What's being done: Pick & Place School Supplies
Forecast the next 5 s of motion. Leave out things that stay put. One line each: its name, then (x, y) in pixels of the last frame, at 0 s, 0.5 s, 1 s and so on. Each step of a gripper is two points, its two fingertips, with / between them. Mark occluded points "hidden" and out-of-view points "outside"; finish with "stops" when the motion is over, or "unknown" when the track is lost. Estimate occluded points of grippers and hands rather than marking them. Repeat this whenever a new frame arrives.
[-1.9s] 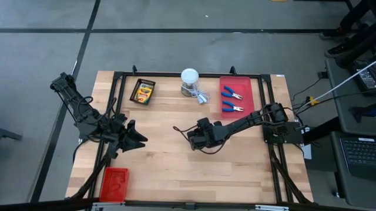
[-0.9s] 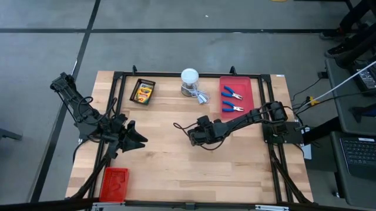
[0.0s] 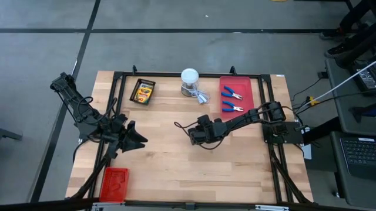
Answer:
small red block: hidden hidden hidden (167, 162) (166, 161) (166, 161) (166, 161) (166, 162) (165, 164) (149, 173) (123, 177)
robot's left gripper: (147, 141)/(145, 146) (147, 142)/(144, 147) (148, 142)/(146, 147) (157, 152)/(155, 159) (164, 156)/(162, 162) (167, 155)/(165, 160) (166, 158)/(165, 158) (166, 158)/(166, 158) (164, 161)/(164, 161) (154, 168)/(154, 169) (121, 179)/(121, 179)
robot's right gripper: (199, 126)/(204, 125) (201, 126)/(202, 125) (179, 146)/(179, 145) (164, 162)/(164, 161) (163, 159)/(163, 159) (163, 159)/(163, 158) (163, 159)/(163, 158) (161, 159)/(163, 155) (162, 155)/(167, 148) (165, 147)/(171, 141) (172, 158)/(178, 152)

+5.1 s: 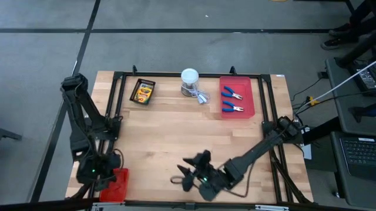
robot's left gripper: (117, 180)/(117, 180) (118, 173)/(118, 177) (142, 155)/(139, 163) (156, 121)/(155, 126) (145, 122)/(144, 126) (149, 125)/(149, 128) (149, 114)/(150, 116) (124, 88)/(125, 87) (130, 90)/(130, 89) (136, 94)/(136, 93) (139, 97)/(140, 96)
robot's right gripper: (176, 164)/(182, 158) (193, 178)/(199, 172) (202, 177)/(208, 173) (207, 177)/(211, 173) (208, 172)/(211, 168) (204, 171)/(208, 169) (172, 163)/(177, 157) (180, 150)/(178, 141) (216, 131)/(215, 124) (233, 124)/(232, 115) (236, 125)/(236, 117)

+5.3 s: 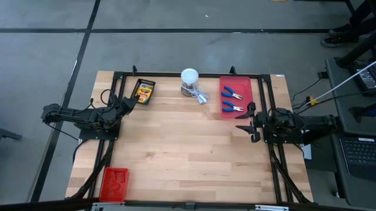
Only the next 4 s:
robot's left gripper: (139, 97)/(140, 96) (148, 110)/(148, 110) (149, 126)/(150, 126) (149, 109)/(150, 113) (151, 118)/(151, 122) stops

